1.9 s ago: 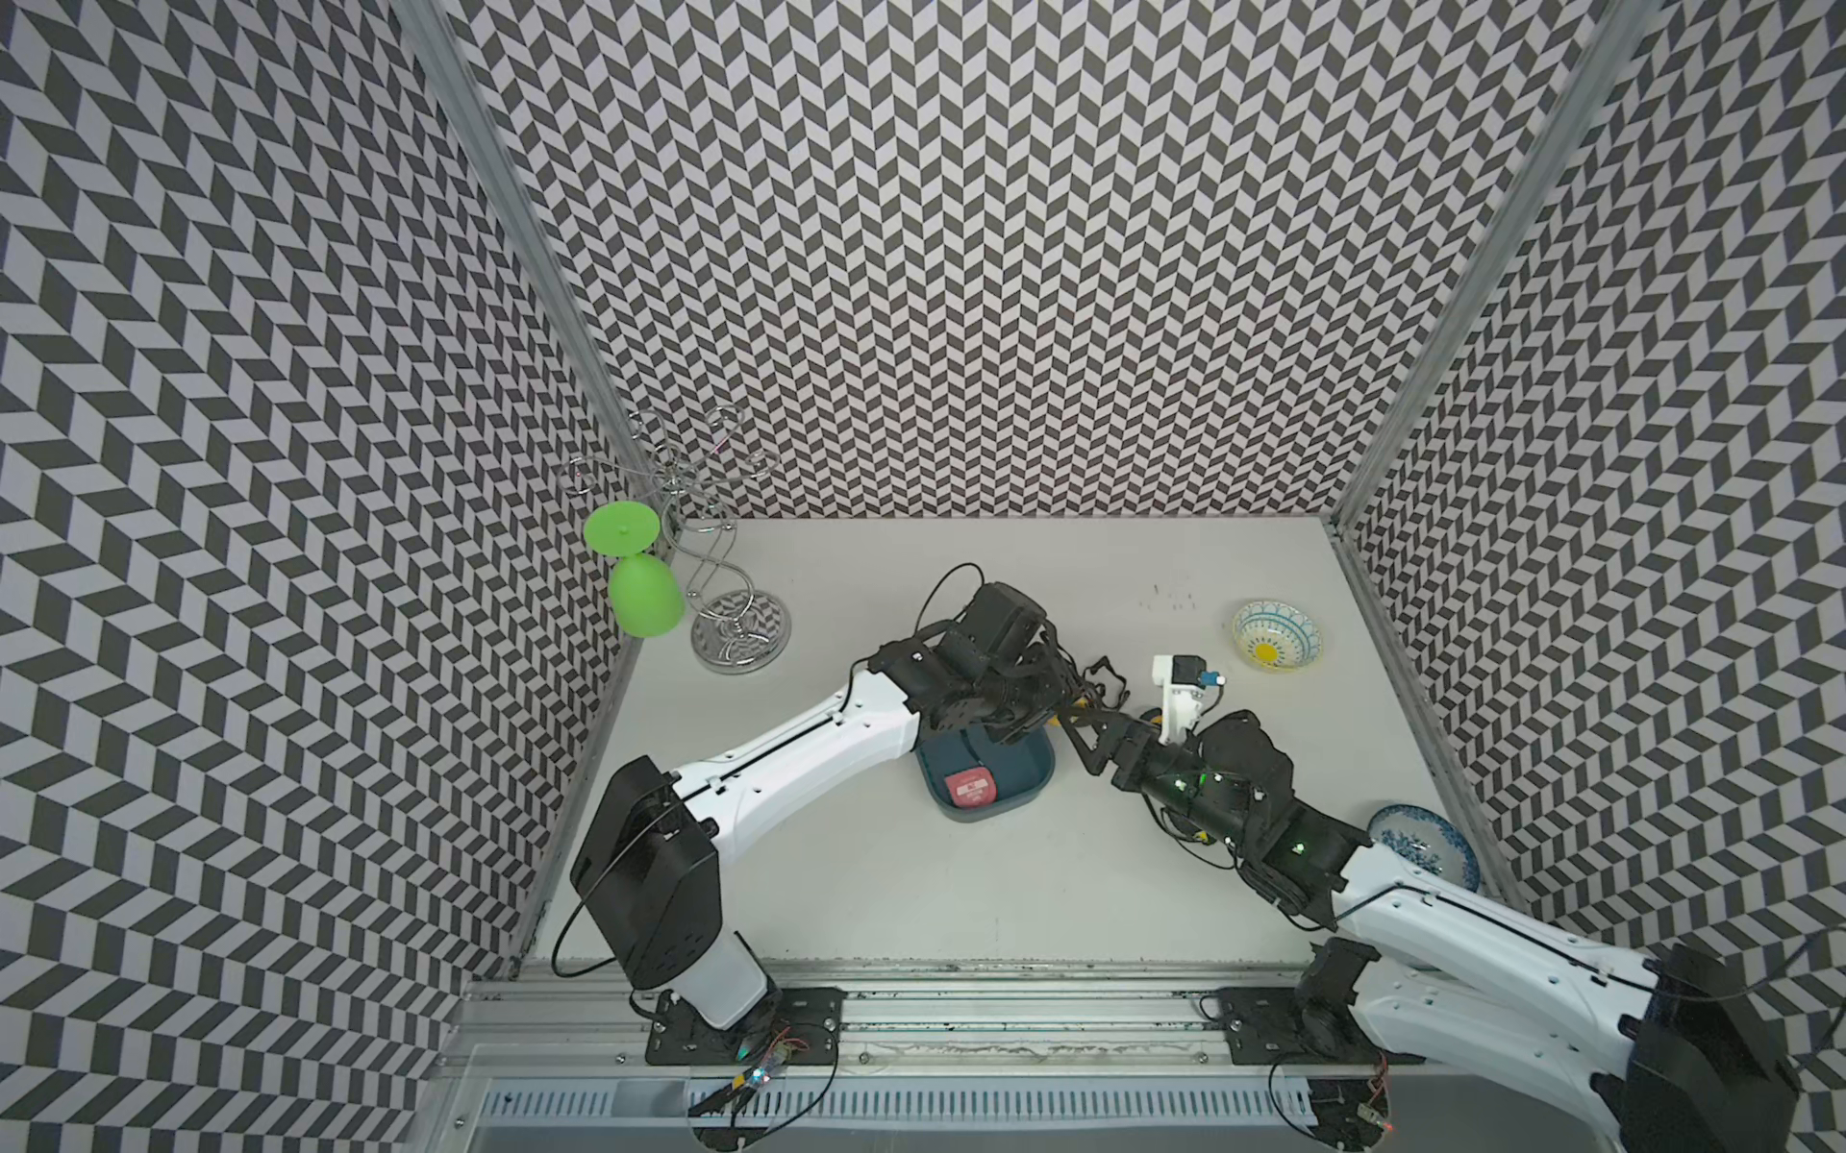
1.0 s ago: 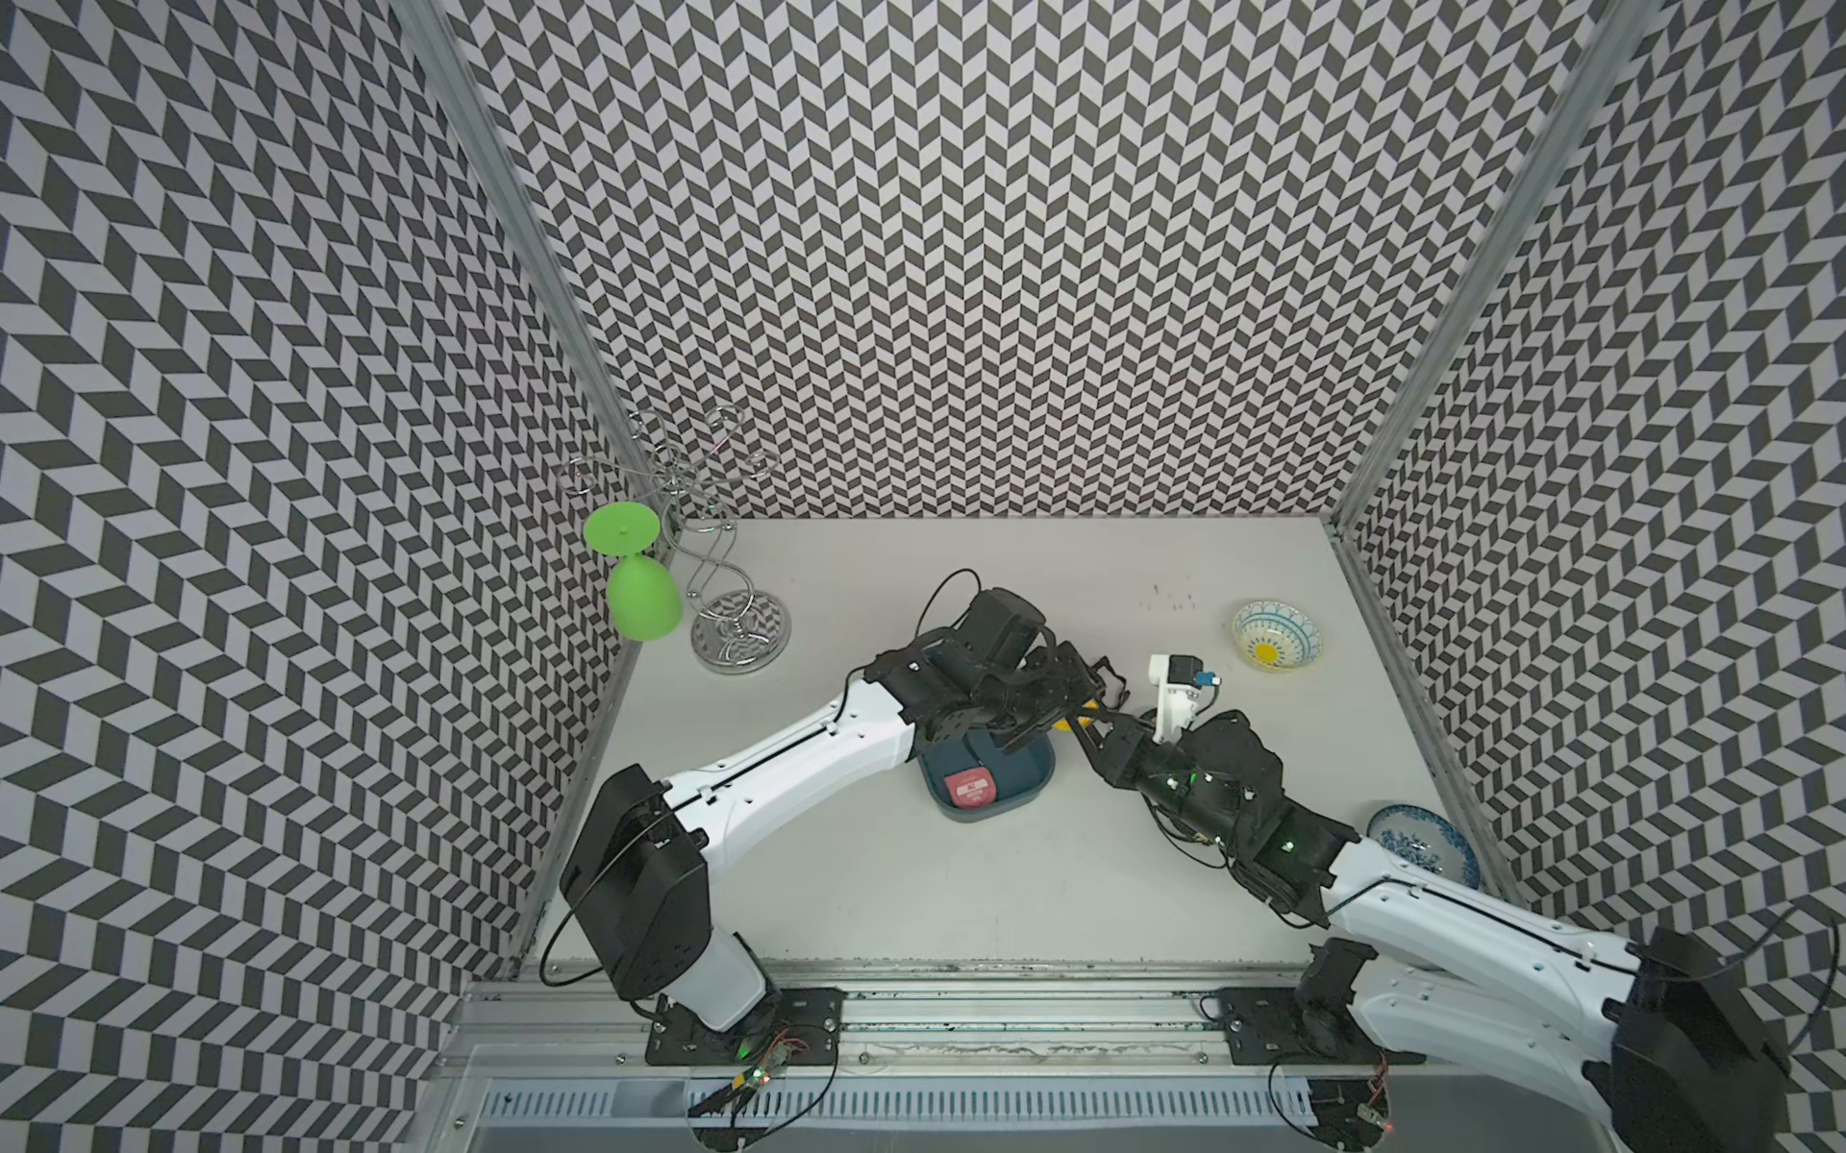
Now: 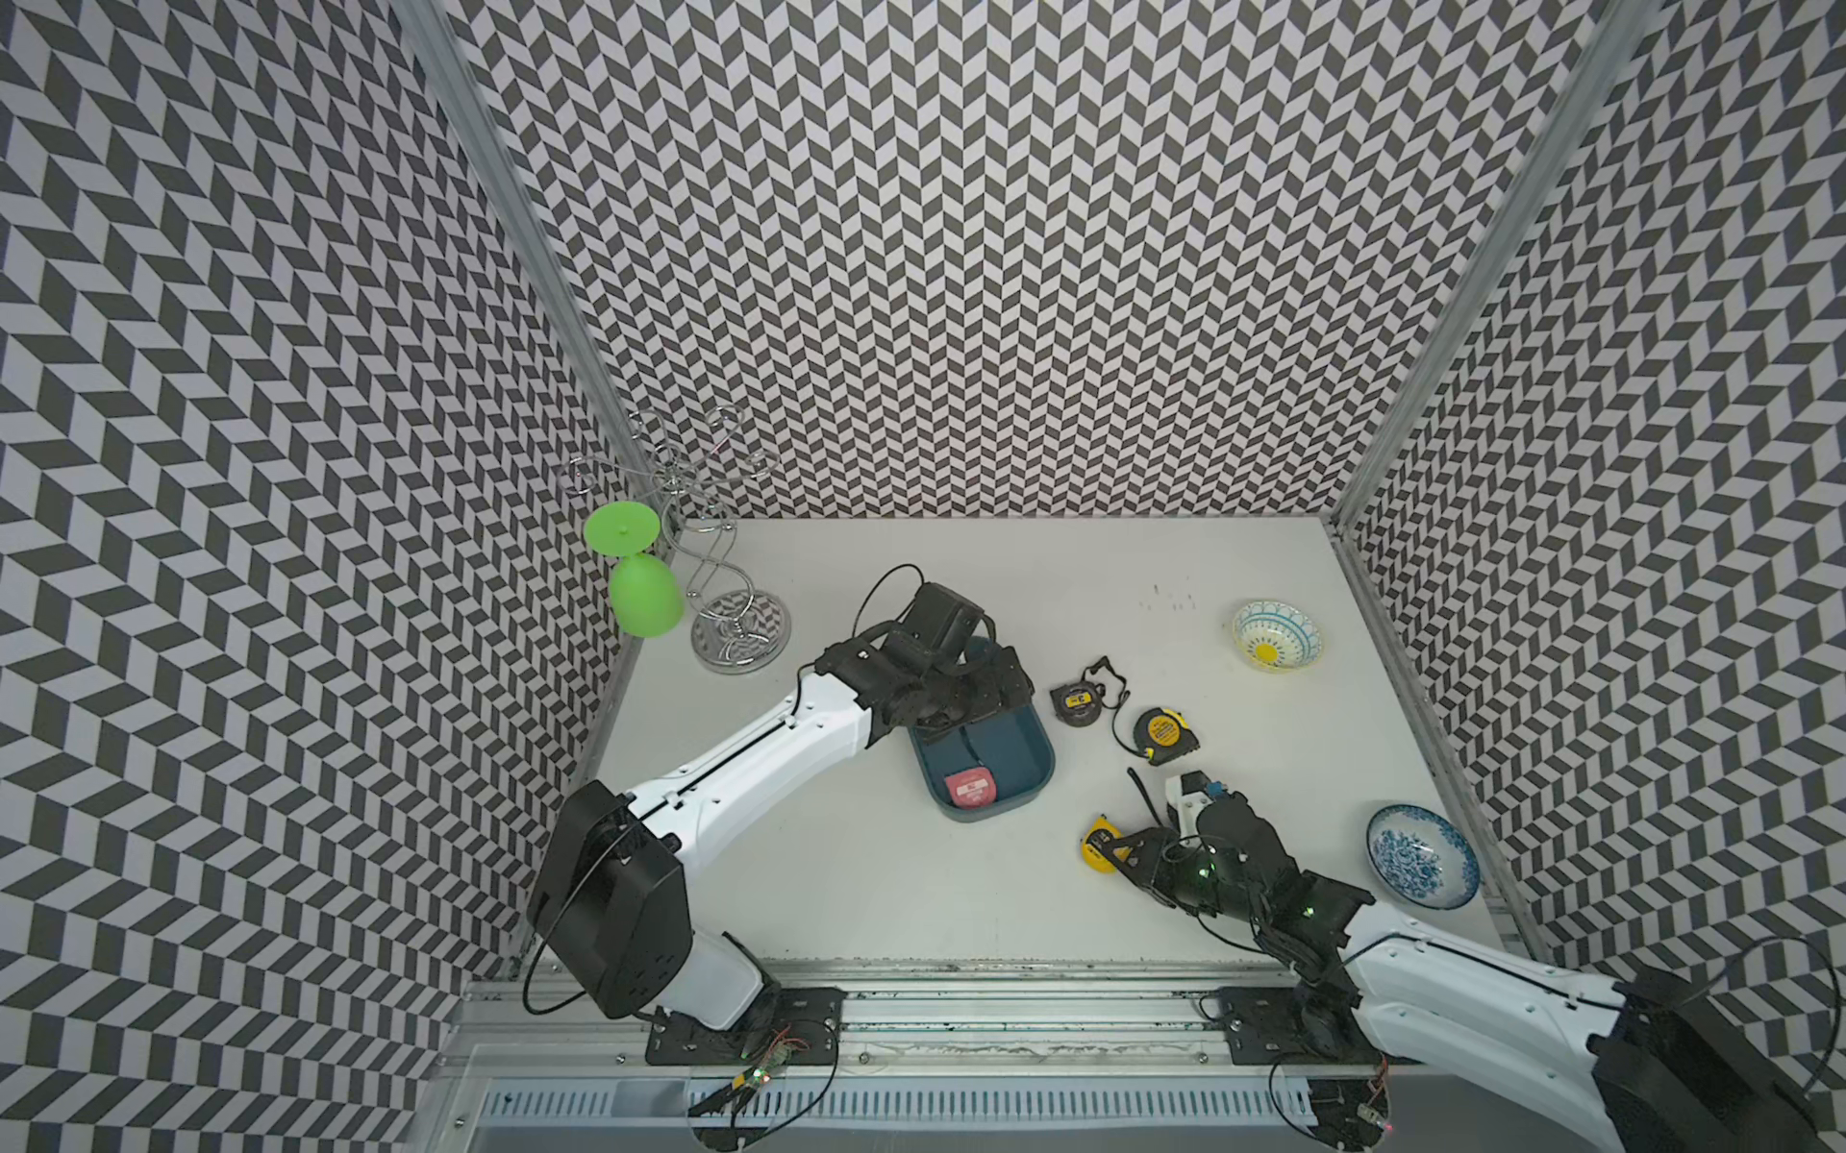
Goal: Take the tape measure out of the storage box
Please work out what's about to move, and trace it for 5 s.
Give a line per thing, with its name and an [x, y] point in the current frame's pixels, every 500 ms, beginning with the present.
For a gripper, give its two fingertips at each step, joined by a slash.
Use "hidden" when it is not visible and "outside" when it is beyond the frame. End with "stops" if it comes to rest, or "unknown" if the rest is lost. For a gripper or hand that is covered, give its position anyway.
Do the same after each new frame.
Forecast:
pink tape measure: [972, 784] [972, 784] [972, 784] [966, 787] [960, 793] [969, 793] [969, 793] [965, 797] [963, 804] [976, 796] [995, 752]
robot's left gripper: [966, 718]/[1033, 689] [955, 740]/[1025, 720] [952, 774]/[1027, 769] [939, 782]/[1013, 784] [936, 789]/[1009, 796] [951, 791]/[1022, 795] [952, 787]/[1023, 786] [935, 792]/[1008, 797] [937, 807]/[998, 810] [951, 805]/[995, 806] [970, 762]/[1016, 756]
robot's right gripper: [1104, 850]/[1115, 858] [1099, 850]/[1127, 870] [1097, 817]/[1140, 843] [1105, 794]/[1153, 820] [1104, 779]/[1155, 806] [1098, 774]/[1151, 802] [1100, 771]/[1152, 797] [1099, 774]/[1150, 800] [1100, 771]/[1150, 797] [1101, 771]/[1151, 797] [1088, 766]/[1134, 783]

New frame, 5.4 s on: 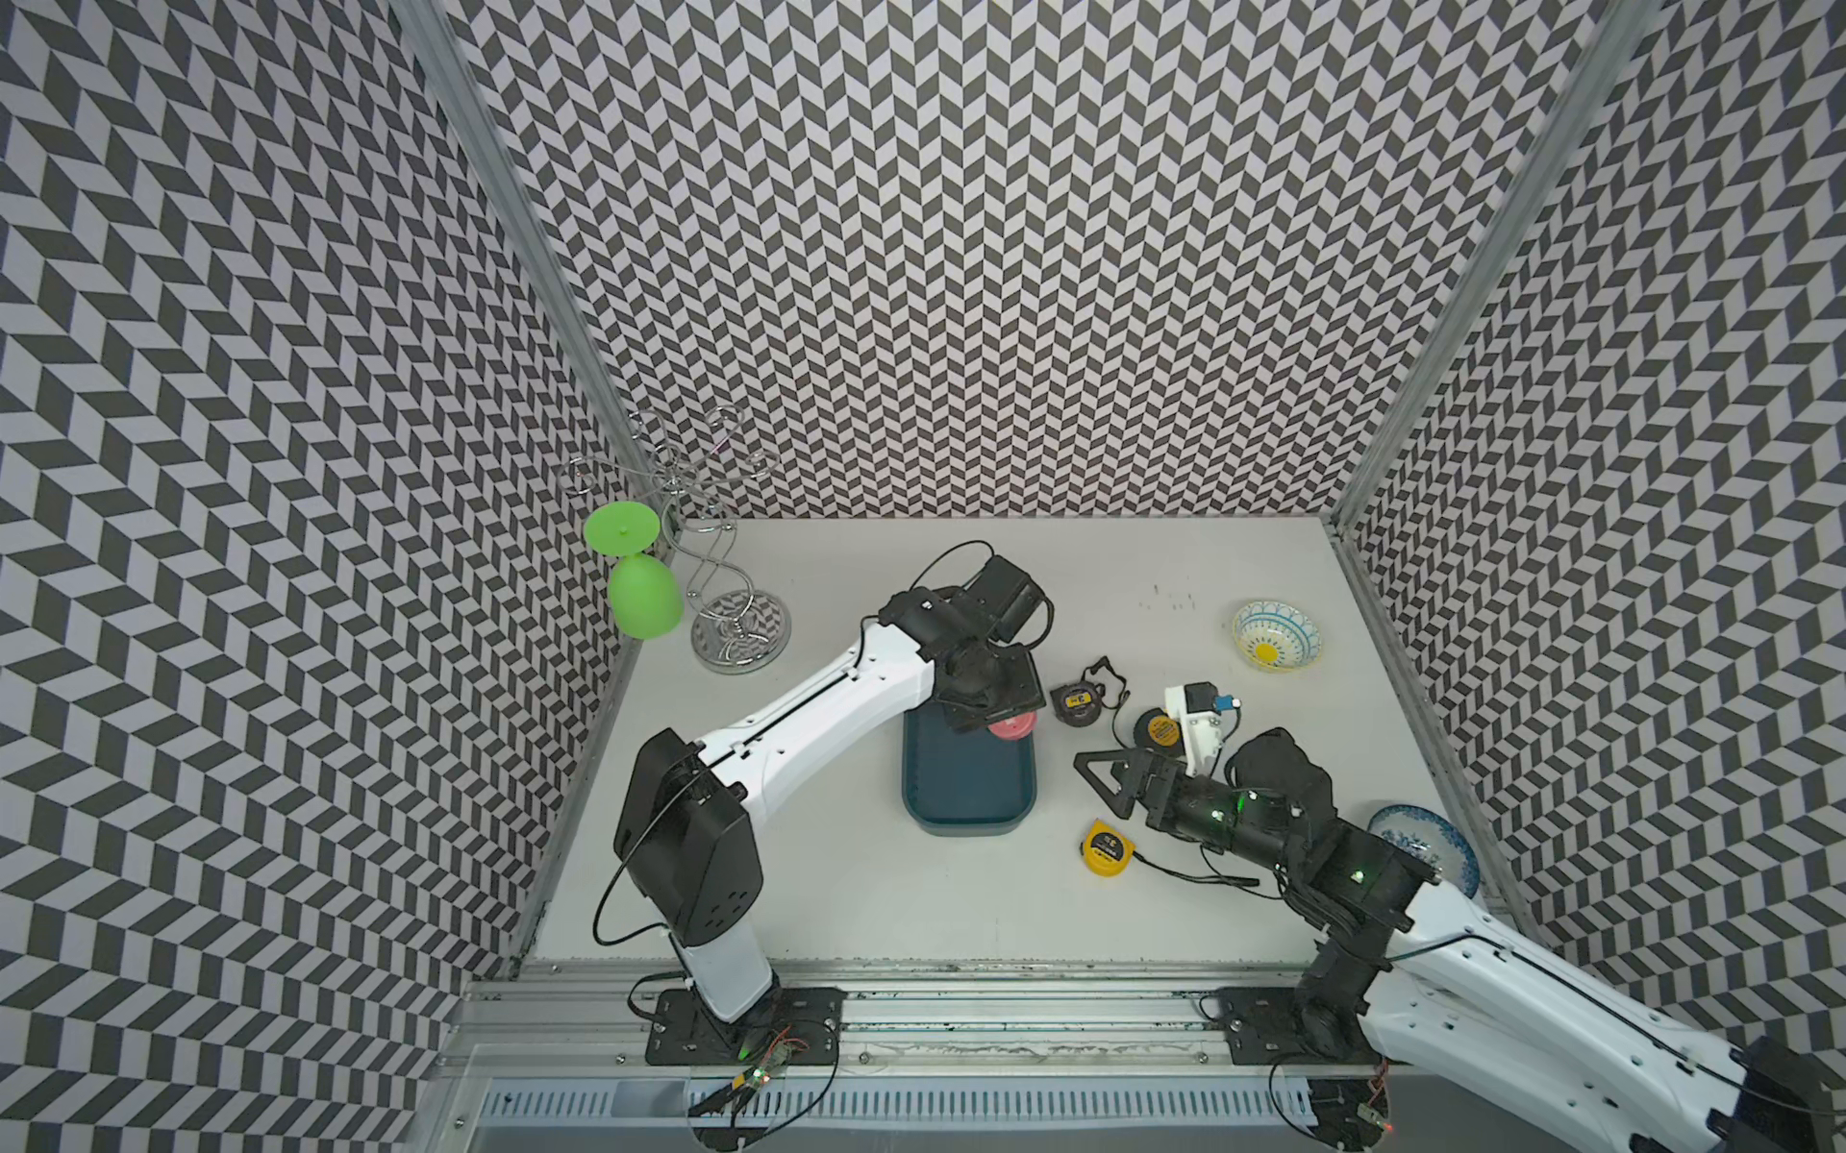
pink tape measure: [1010, 718] [1029, 710] [1040, 716] [1048, 713] [1066, 709] [1073, 748] [1068, 779] stops
robot's left gripper: [991, 719]/[1036, 703] [1012, 711]/[1055, 688] [1024, 723]/[1067, 699] [1028, 724]/[1071, 700] [955, 690]/[1025, 657] [905, 733]/[976, 705] [903, 734]/[973, 705] [896, 738]/[966, 709] [857, 727]/[928, 706] [807, 700]/[882, 695] [749, 682]/[824, 678]
robot's right gripper: [1075, 762]/[1111, 771] [1047, 748]/[1077, 753] [1035, 722]/[1059, 727] [1041, 718]/[1051, 721] [1062, 715]/[1072, 719] [1075, 744]/[1086, 749] [1064, 782]/[1075, 788] [1066, 787]/[1093, 799] [1074, 748]/[1125, 762] [1135, 685]/[1203, 697] [1204, 640]/[1281, 651]

